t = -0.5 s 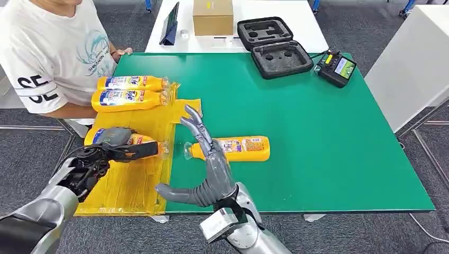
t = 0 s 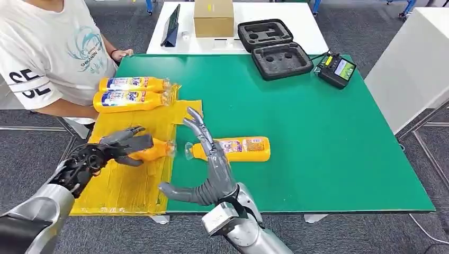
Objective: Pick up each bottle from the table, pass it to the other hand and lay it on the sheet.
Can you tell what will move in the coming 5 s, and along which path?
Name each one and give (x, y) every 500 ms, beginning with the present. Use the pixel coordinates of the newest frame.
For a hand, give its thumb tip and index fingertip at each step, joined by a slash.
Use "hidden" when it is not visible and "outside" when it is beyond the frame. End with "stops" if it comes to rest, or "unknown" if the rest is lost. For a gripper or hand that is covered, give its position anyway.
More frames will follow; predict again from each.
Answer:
orange detergent bottle: (131, 147) (131, 149) (131, 150) (128, 139) (124, 119) stops
orange detergent bottle: (229, 149) (229, 149) (229, 149) (228, 148) (228, 146) (228, 147) (228, 145) (215, 147) (206, 130) (195, 117) (176, 134)
left robot hand: (142, 163)/(145, 128) (117, 142)/(100, 111) (93, 121)/(56, 93) (82, 118)/(32, 96) (81, 127)/(23, 111) (91, 128)/(36, 109) (93, 126)/(38, 107) (110, 132)/(71, 116) (126, 145)/(102, 126) (143, 158)/(128, 134) (162, 164)/(141, 136)
right robot hand: (161, 186)/(189, 109) (169, 182)/(182, 118) (178, 177)/(176, 128) (201, 168)/(199, 128) (235, 156)/(241, 121) (240, 157)/(249, 128) (242, 158)/(250, 133) (235, 162)/(237, 136) (224, 154)/(231, 126) (211, 149)/(223, 119) (194, 167)/(203, 136)
human hand on the left: outside outside (80, 69)/(92, 80) (84, 85)/(94, 96) (92, 110)/(97, 122) (86, 52)/(90, 62) (88, 50)/(94, 55) (90, 52)/(96, 57) (90, 53)/(95, 57) stops

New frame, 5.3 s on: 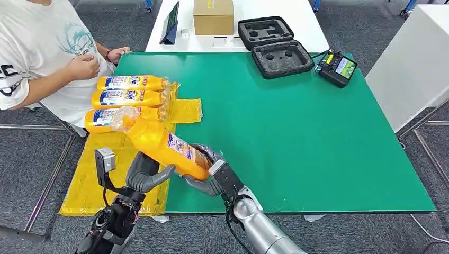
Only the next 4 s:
orange detergent bottle: (165, 145) (162, 147) (156, 150) (147, 153) (133, 146) (120, 139) (121, 146) (125, 156) (126, 154)
left robot hand: (173, 167)/(149, 137) (179, 175)/(163, 139) (177, 172)/(170, 134) (170, 167)/(161, 134) (158, 158)/(133, 133) (146, 150)/(105, 132) (139, 157)/(114, 135) (133, 168)/(132, 139) (135, 167)/(135, 138)
right robot hand: (184, 178)/(191, 146) (182, 180)/(189, 147) (174, 188)/(182, 153) (166, 192)/(180, 156) (167, 189)/(187, 135) (169, 187)/(194, 113) (163, 187)/(191, 109) (156, 187)/(186, 110) (152, 189)/(180, 113)

